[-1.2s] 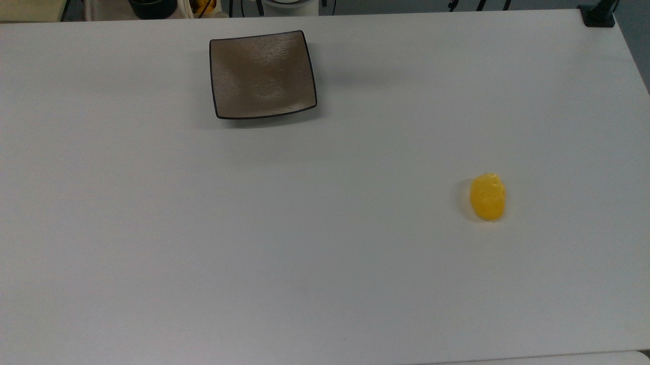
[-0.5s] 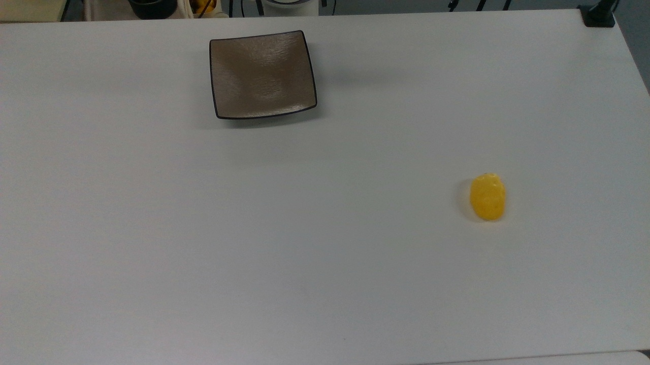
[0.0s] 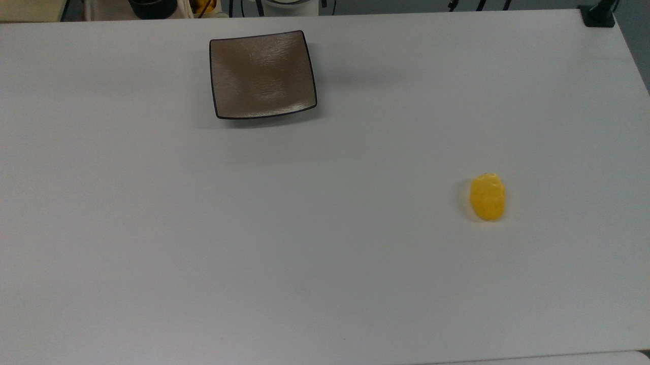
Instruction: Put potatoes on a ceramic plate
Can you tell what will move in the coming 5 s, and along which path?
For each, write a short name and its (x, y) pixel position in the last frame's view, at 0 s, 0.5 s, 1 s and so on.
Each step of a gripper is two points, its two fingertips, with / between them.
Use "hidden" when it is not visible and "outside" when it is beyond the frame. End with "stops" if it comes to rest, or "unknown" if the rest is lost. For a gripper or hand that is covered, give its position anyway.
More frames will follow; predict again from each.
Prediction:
yellow potato: (487, 197) (487, 197) (487, 197) (487, 197) (487, 197) (487, 197) (488, 197) (489, 198) (489, 199) (494, 196) (503, 175)
gripper: (266, 12)/(322, 4) (291, 22)/(346, 18) (355, 25)/(415, 19) (431, 72)/(488, 66) (468, 122)/(522, 116) (473, 162)/(522, 159) (474, 189)/(519, 188) (470, 199)/(513, 198) (468, 201)/(510, 200) (475, 204)/(503, 202) (486, 191)/(515, 190)

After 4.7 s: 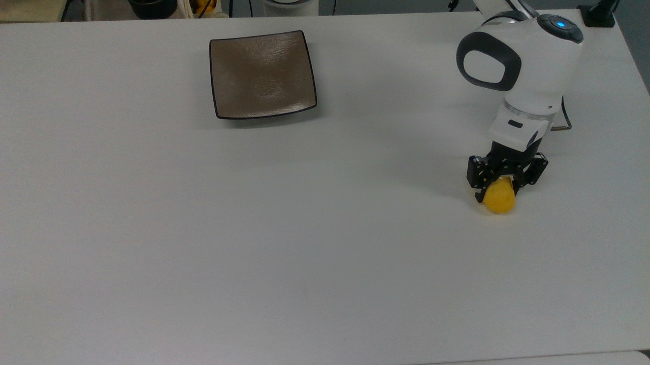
yellow potato: (499, 193) (508, 158) (474, 76) (398, 18) (324, 4) (283, 26) (268, 58) (266, 76) (258, 75) (264, 78) (265, 78)
gripper: (481, 200)/(508, 198) (487, 167)/(518, 167) (451, 82)/(486, 83) (380, 23)/(417, 23) (303, 2)/(338, 4) (266, 27)/(297, 29) (254, 65)/(284, 65) (253, 82)/(280, 80) (239, 79)/(279, 78) (234, 66)/(281, 67) outside

